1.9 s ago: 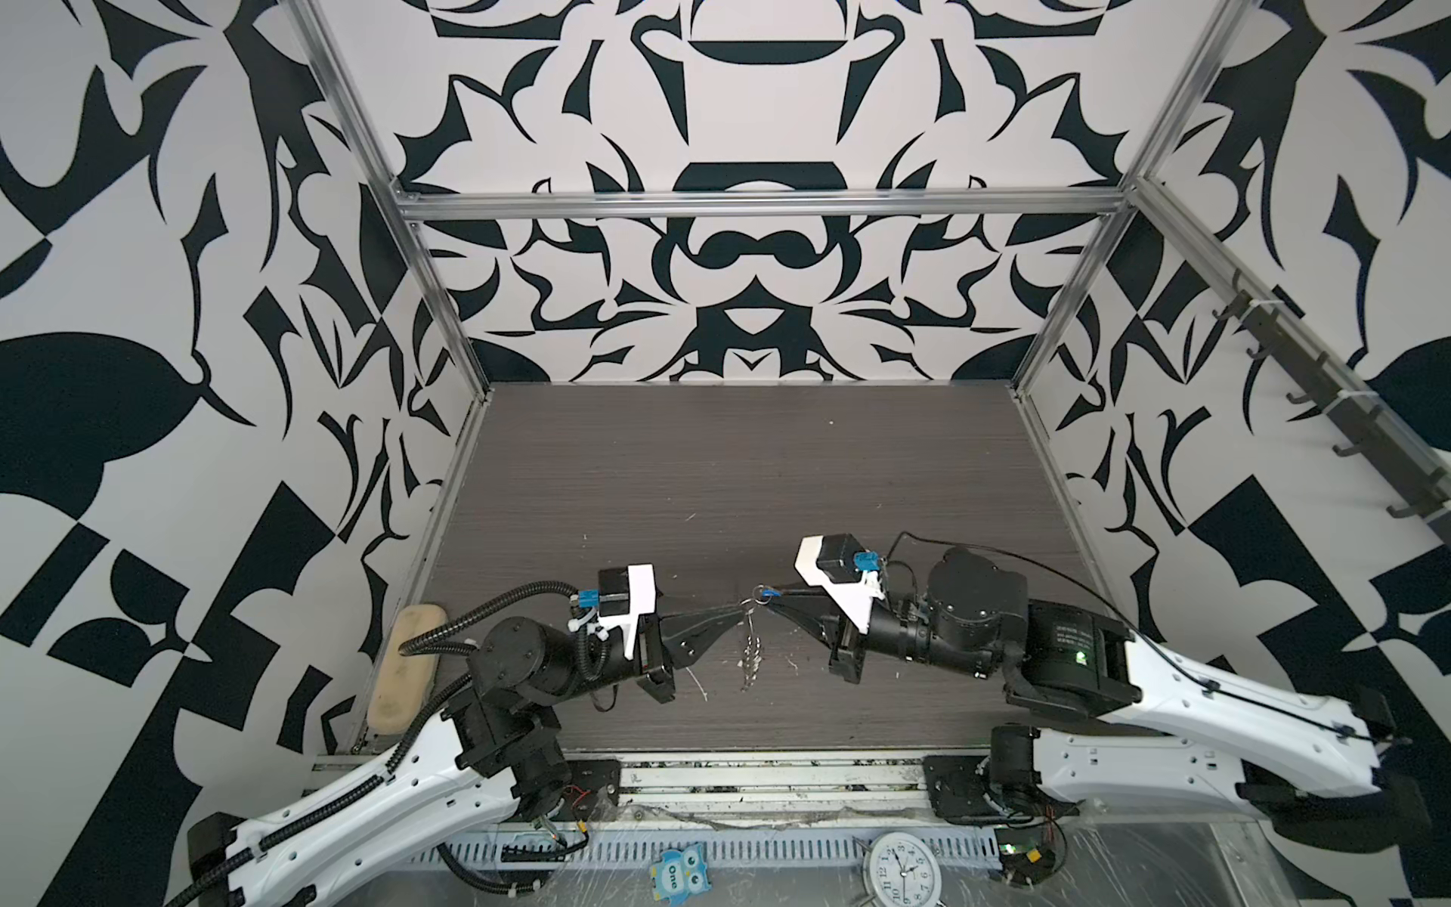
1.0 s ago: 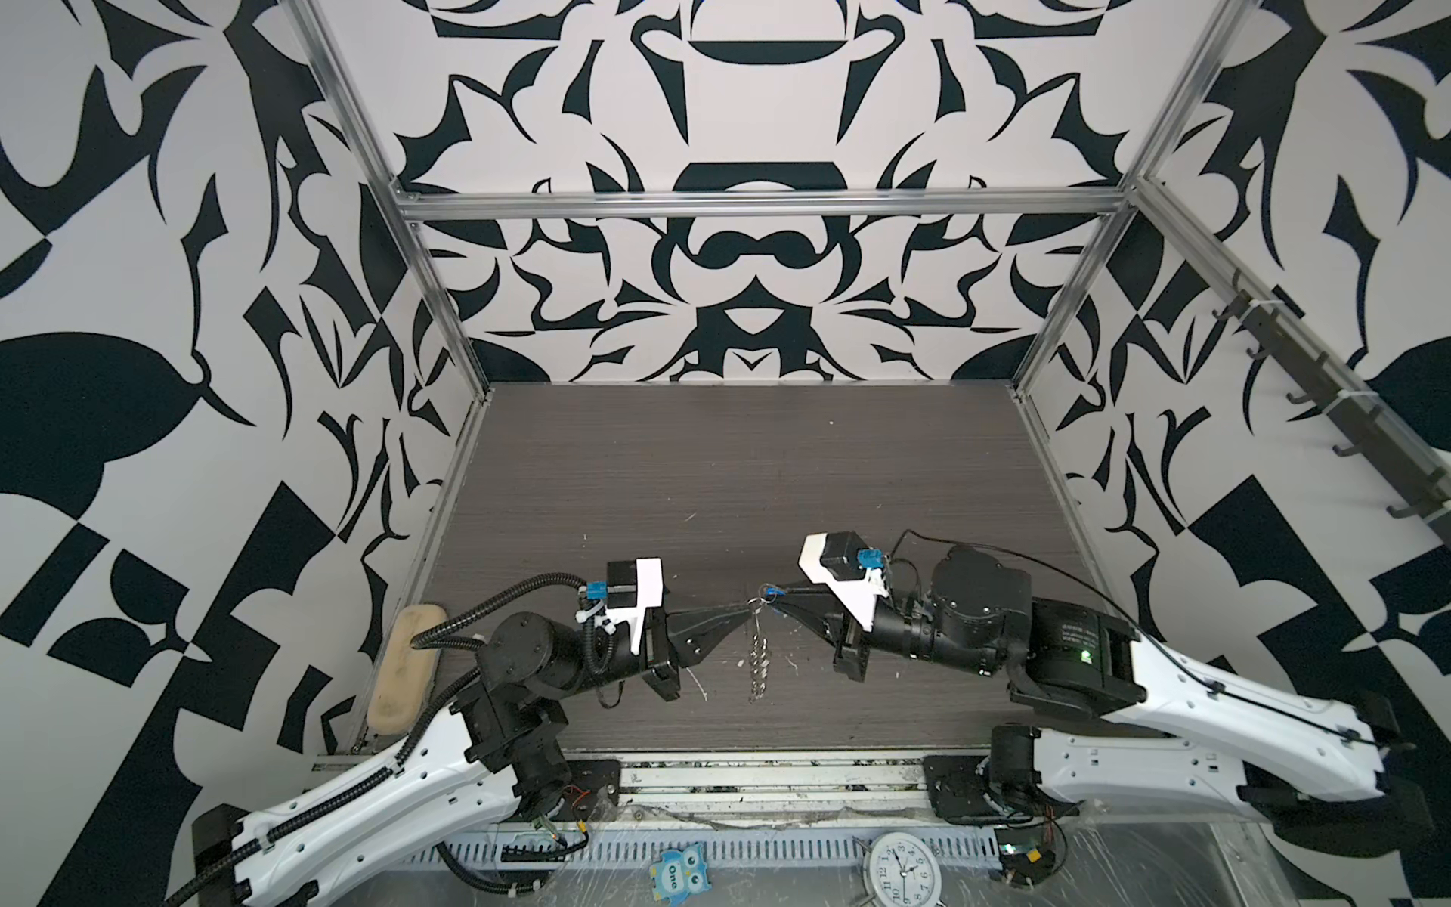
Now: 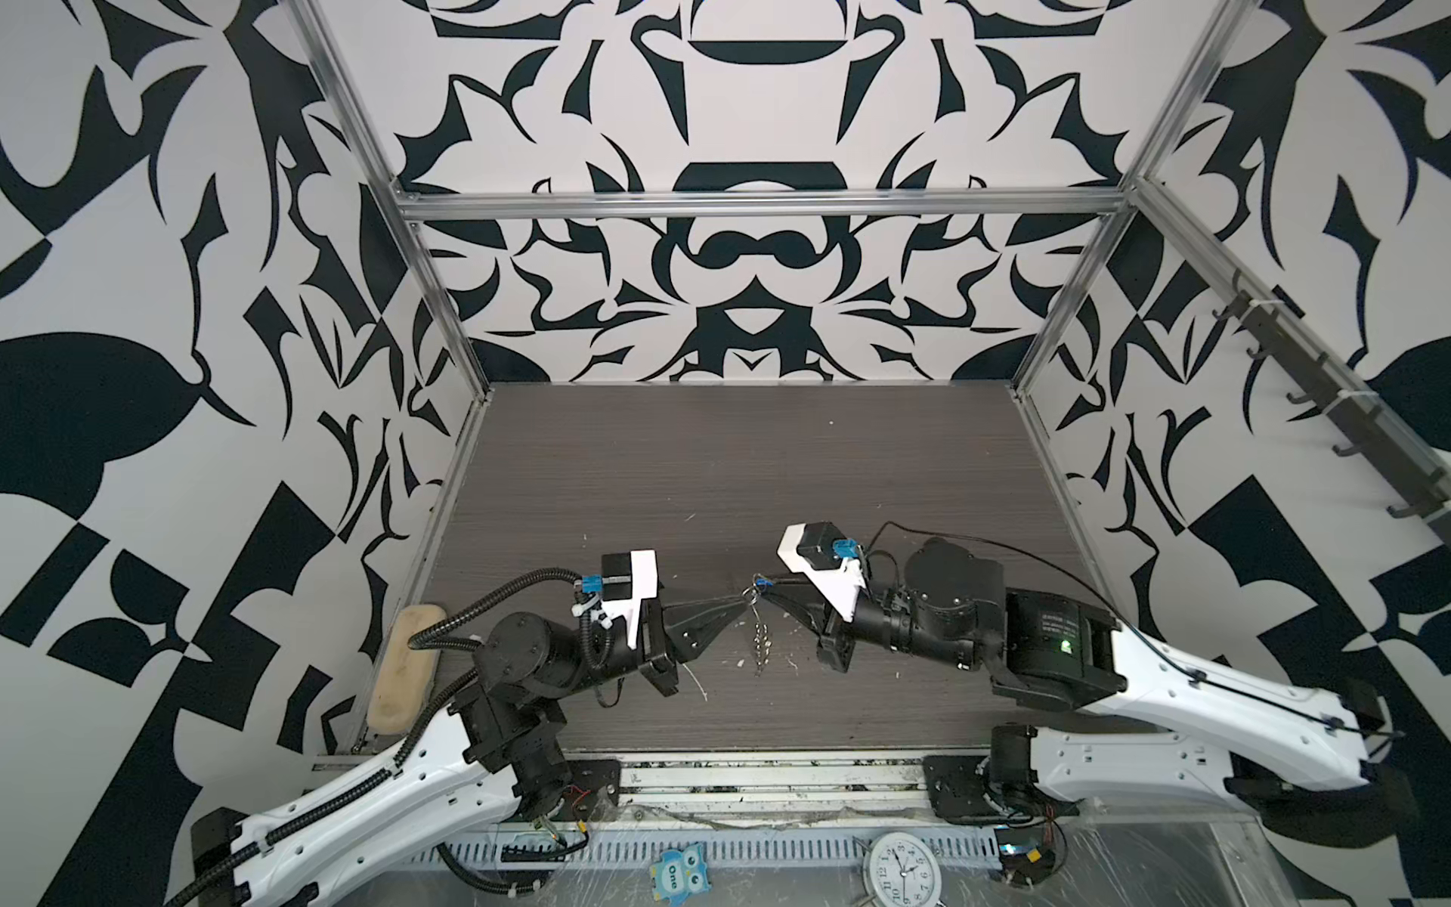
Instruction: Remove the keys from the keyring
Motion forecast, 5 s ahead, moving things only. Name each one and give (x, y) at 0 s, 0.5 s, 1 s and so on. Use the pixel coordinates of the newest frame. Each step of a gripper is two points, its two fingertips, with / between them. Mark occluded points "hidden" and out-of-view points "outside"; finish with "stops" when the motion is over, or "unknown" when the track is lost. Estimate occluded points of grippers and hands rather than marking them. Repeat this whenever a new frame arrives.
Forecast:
metal keyring holder with small rings: (757, 635) (757, 635) (756, 634) (748, 637) (752, 641) (758, 651) (748, 671) (743, 681) (739, 669) stops
blue-headed key: (762, 583) (758, 584) (753, 586) (748, 593) (752, 604) (762, 613) (761, 643) (757, 639) (752, 631) (748, 621) (746, 615)
robot's right gripper: (760, 582)/(761, 580) (756, 582)/(757, 579) (752, 585)/(753, 583) (745, 596)/(746, 593) (742, 610)/(743, 607) (760, 612)/(771, 586) (789, 612)/(802, 572) (762, 627)/(768, 578) (758, 636)/(762, 583) (746, 632)/(750, 598) (743, 630)/(749, 594)

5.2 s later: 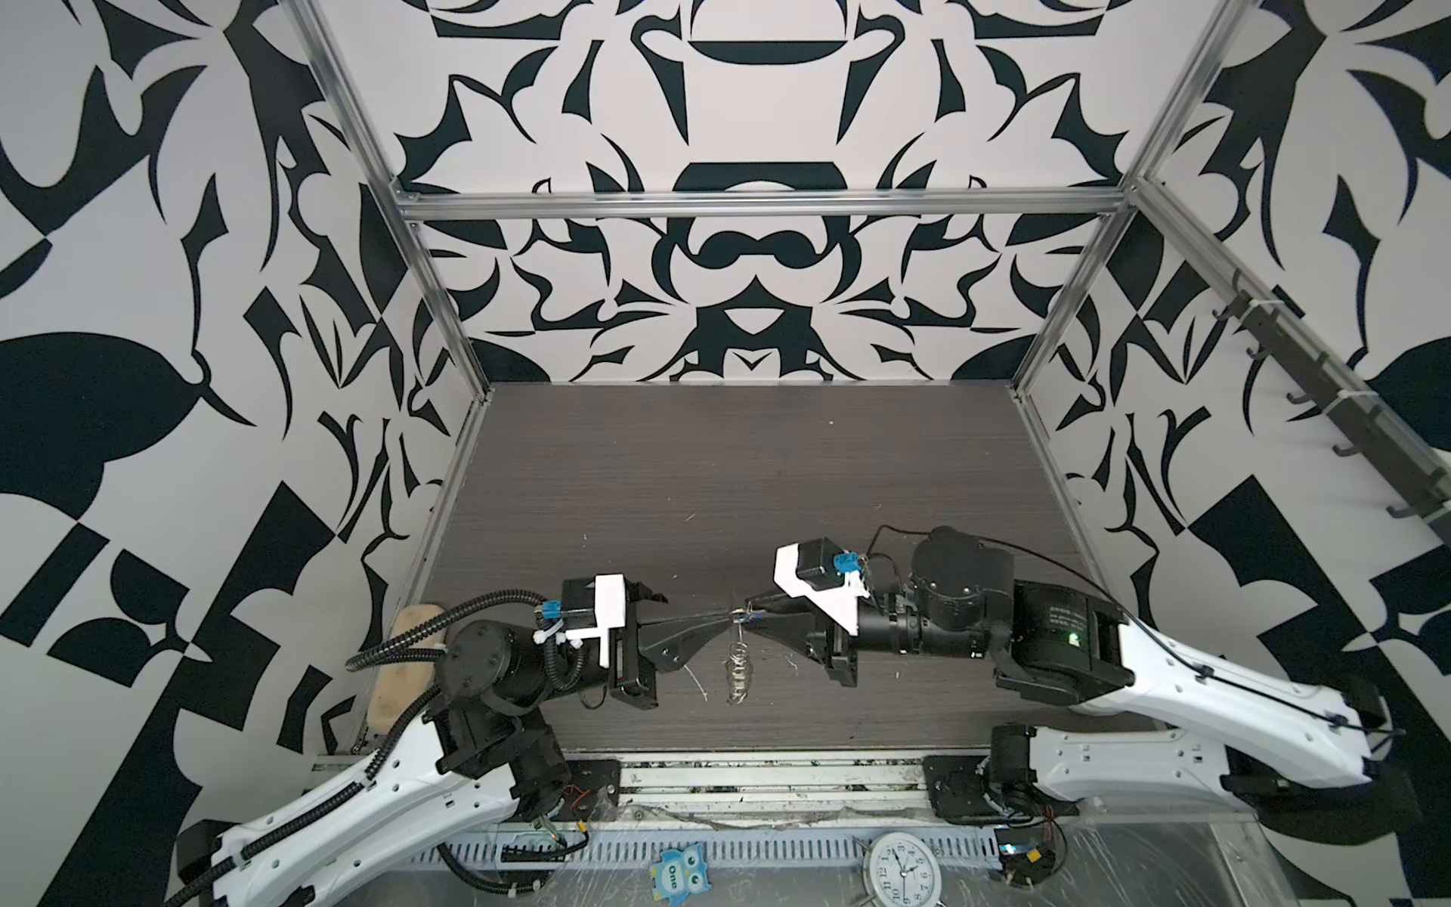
metal keyring holder with small rings: (737, 660) (732, 653) (718, 667) (742, 670) (743, 672) (740, 666) (744, 664) (752, 653) (774, 612) (767, 619) (760, 627)
blue-headed key: (746, 614) (746, 612) hidden (746, 638) (748, 643) (749, 646) (755, 643) (767, 628) (786, 593) stops
robot's left gripper: (733, 617)/(733, 617) (732, 615)/(732, 616) (730, 613)/(730, 614) (728, 622)/(728, 622) (733, 627)/(733, 627) (733, 628)/(733, 628) (739, 624)/(740, 625) (728, 596)/(735, 631) (758, 590)/(766, 620) (766, 573)/(769, 588) (770, 580)/(771, 589)
robot's right gripper: (744, 623)/(747, 605) (733, 620)/(733, 617) (719, 623)/(722, 611) (768, 645)/(774, 602) (751, 640)/(758, 595) (747, 636)/(749, 610) (747, 628)/(747, 624) (769, 608)/(769, 607) (788, 578)/(789, 577) (781, 598)/(781, 598) (779, 588)/(779, 587)

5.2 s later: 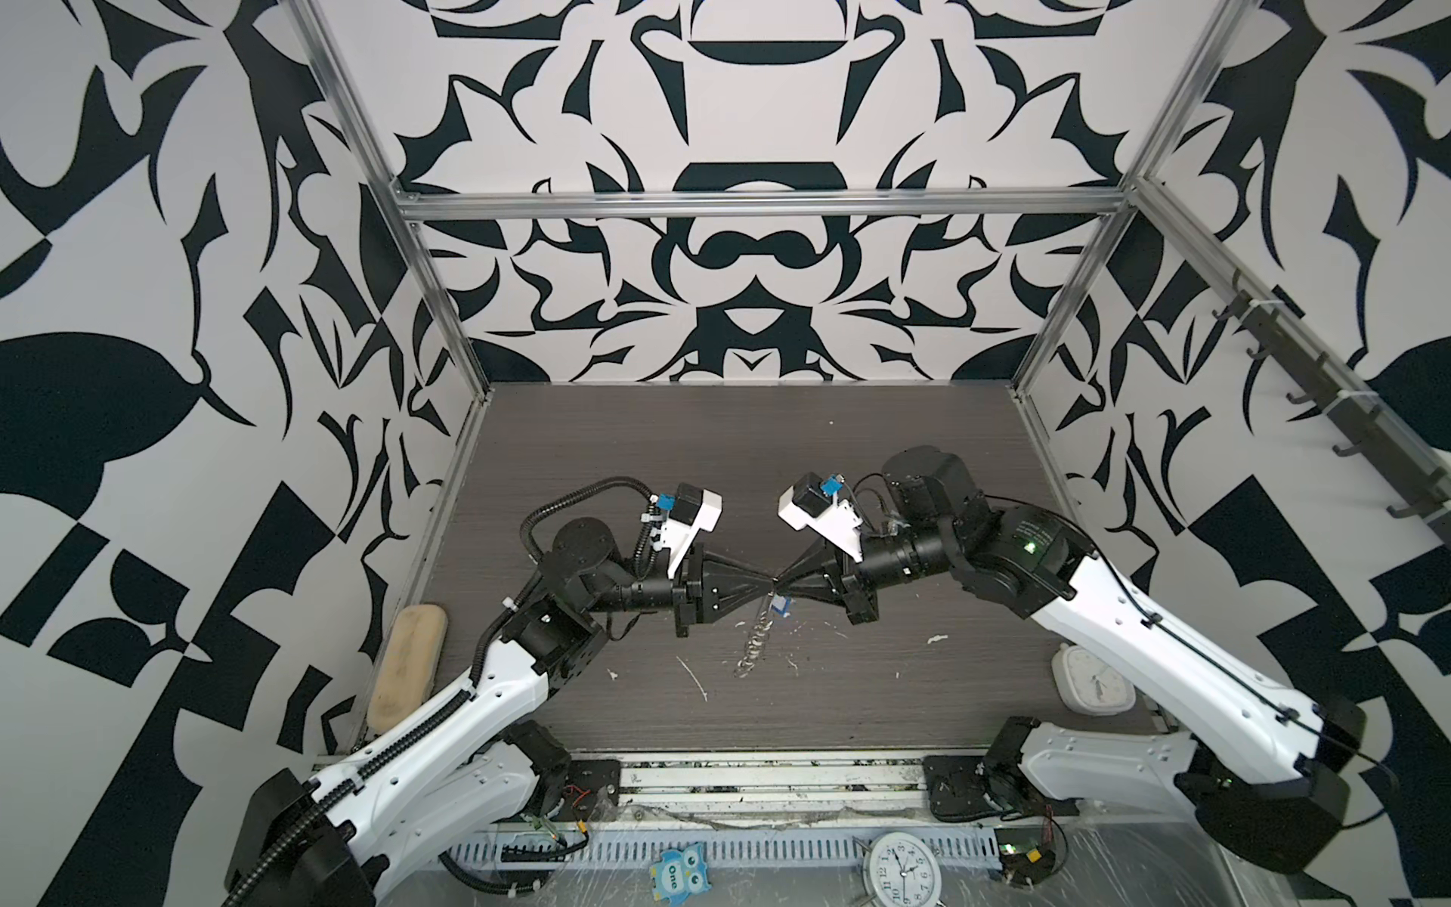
metal keyring holder with small rings: (757, 630) (757, 627) (757, 624) (750, 613) (753, 604) (737, 600) (736, 602) (748, 612) (747, 622) (746, 625) (756, 630)
blue-headed key: (780, 603) (775, 598) (770, 593) (767, 581) (761, 574) (757, 567) (756, 576) (756, 591) (756, 597) (762, 600) (773, 602)
robot's left gripper: (771, 579)/(772, 586) (772, 577)/(772, 578) (761, 570)/(761, 570) (754, 557)/(754, 557) (752, 559)/(752, 559) (744, 554)/(744, 555) (747, 557)/(747, 558) (747, 567)/(747, 567) (748, 571)/(748, 571) stops
robot's right gripper: (777, 586)/(777, 585) (776, 582)/(776, 582) (789, 582)/(795, 551) (770, 595)/(779, 559) (764, 577)/(772, 555) (753, 575)/(753, 573) (740, 582)/(743, 575) (782, 590)/(792, 557) (758, 585)/(766, 558) (754, 584)/(756, 573) (759, 575)/(760, 574)

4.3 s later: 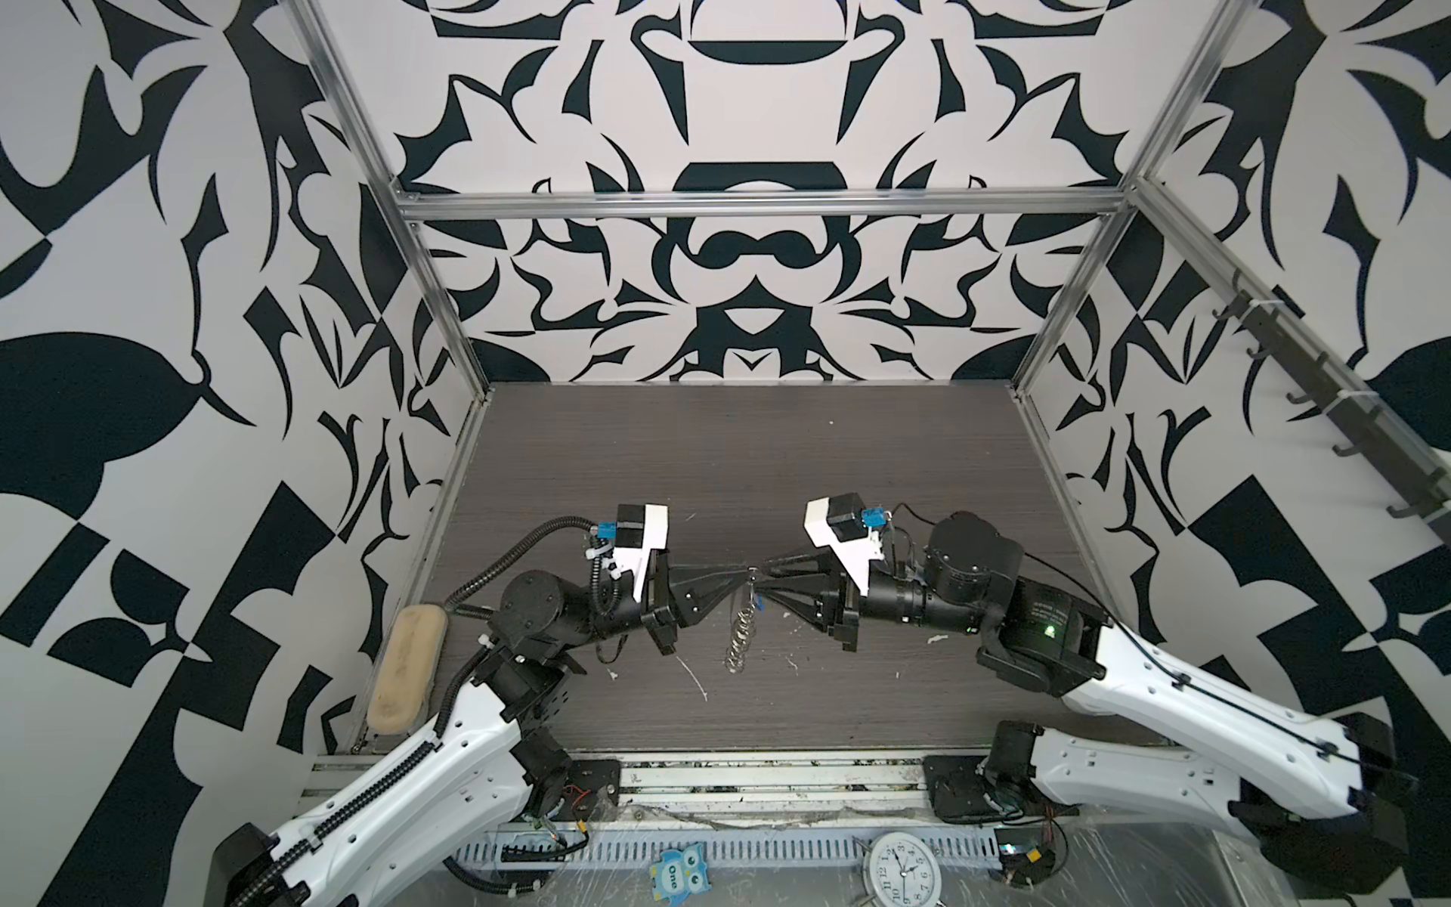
metal keyring holder with small rings: (741, 624) (752, 628) (762, 632) (769, 635) (771, 635) (766, 624) (763, 615) (755, 610) (739, 607) (719, 605) (759, 617)
blue-headed key: (757, 599) (769, 601) (780, 604) (787, 606) (789, 608) (779, 593) (771, 583) (767, 571) hidden hidden (759, 599)
robot's left gripper: (748, 571)/(748, 571) (746, 570)/(746, 570) (748, 566)/(751, 585) (768, 578)/(771, 592) (774, 588)/(775, 598) (771, 582)/(771, 582) (760, 571)/(760, 571) (756, 567)/(757, 568) (751, 559)/(751, 559) (751, 565)/(751, 565) (749, 583)/(749, 584)
robot's right gripper: (755, 586)/(759, 568) (755, 577)/(755, 576) (777, 571)/(777, 571) (780, 594)/(780, 593) (782, 591)/(782, 590) (775, 586)/(780, 562) (781, 591)/(791, 553) (772, 570)/(773, 566) (763, 577)/(763, 577) (750, 582)/(750, 581) (783, 605)/(791, 571)

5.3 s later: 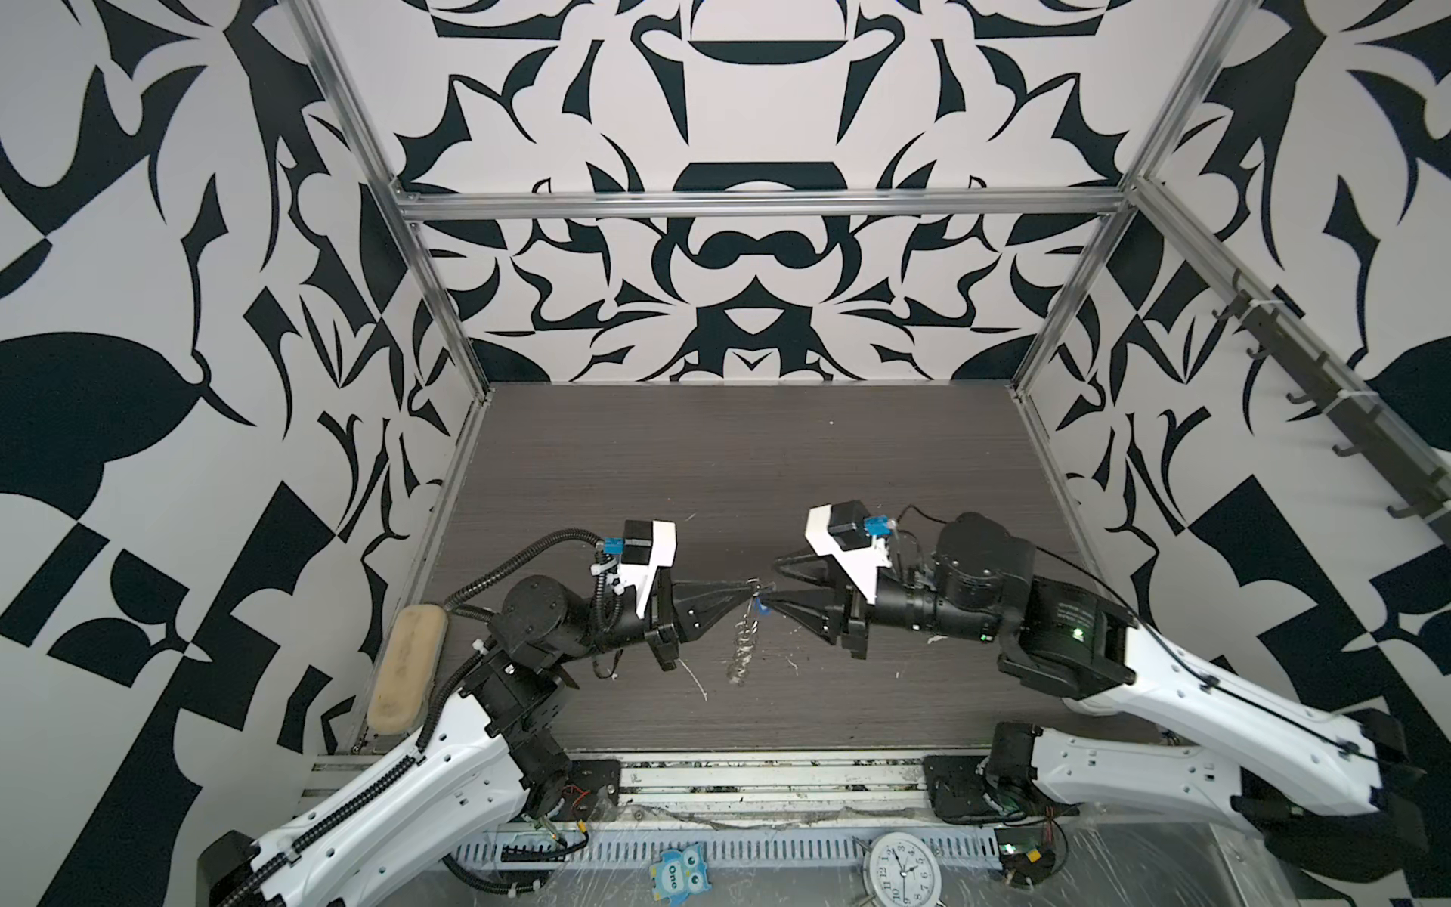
metal keyring holder with small rings: (744, 635) (734, 637) (753, 632) (771, 627) (789, 621) (775, 655) (775, 634) (773, 626) (761, 632) (762, 619) (714, 608)
blue-headed key: (759, 605) (759, 608) (769, 608) (779, 609) (789, 610) (790, 624) (781, 611) (775, 599) (772, 587) (764, 571) hidden
robot's left gripper: (751, 588)/(751, 589) (751, 589)/(751, 589) (749, 588)/(749, 588) (749, 583)/(750, 593) (757, 583)/(760, 604) (773, 591)/(775, 606) (775, 598)/(775, 599) (762, 583)/(762, 584) (758, 583)/(758, 583) (752, 574)/(752, 574) (746, 565)/(746, 566)
robot's right gripper: (761, 596)/(768, 566) (751, 592)/(754, 581) (756, 592)/(759, 582) (758, 590)/(759, 589) (783, 596)/(783, 595) (785, 609)/(785, 608) (780, 601)/(780, 600) (798, 598)/(807, 556) (768, 598)/(777, 558) (766, 580)/(766, 578) (747, 591)/(747, 589)

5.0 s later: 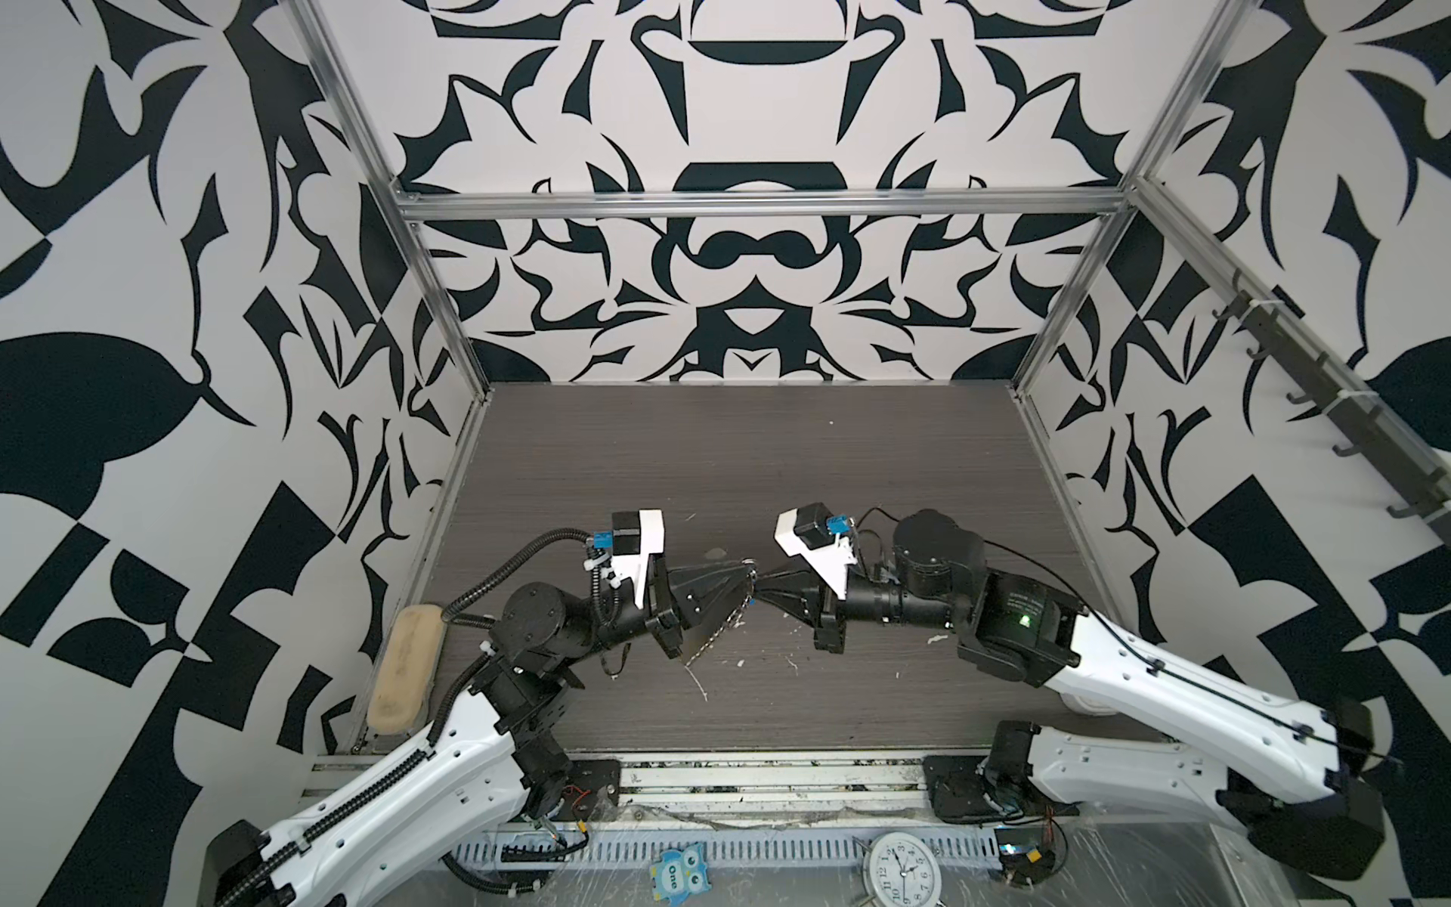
metal keyring holder with small rings: (714, 608) (714, 587) (726, 614) (737, 621) (750, 618) (748, 618) (742, 626) (748, 631) (755, 635) (756, 634) (748, 625)
blue-headed key: hidden hidden (748, 587) (750, 596) (756, 600) (753, 600) (759, 597) (768, 599) (776, 602) (775, 600) (764, 591)
robot's left gripper: (746, 565)/(746, 566) (749, 560)/(749, 561) (739, 572)/(739, 573) (741, 576)/(741, 577) (742, 579)/(742, 579) (743, 577)/(743, 577) (743, 571)/(746, 584) (756, 576)/(759, 590) (766, 591)/(766, 593) (762, 586)/(762, 586) (747, 580)/(747, 580)
robot's right gripper: (747, 591)/(747, 589) (741, 588)/(743, 581) (780, 617)/(788, 581) (755, 592)/(761, 569) (750, 583)/(751, 579) (748, 579)/(748, 578) (755, 579)/(755, 578) (773, 584)/(773, 583) (775, 592)/(775, 591) (769, 587)/(772, 574) (787, 593)/(797, 556)

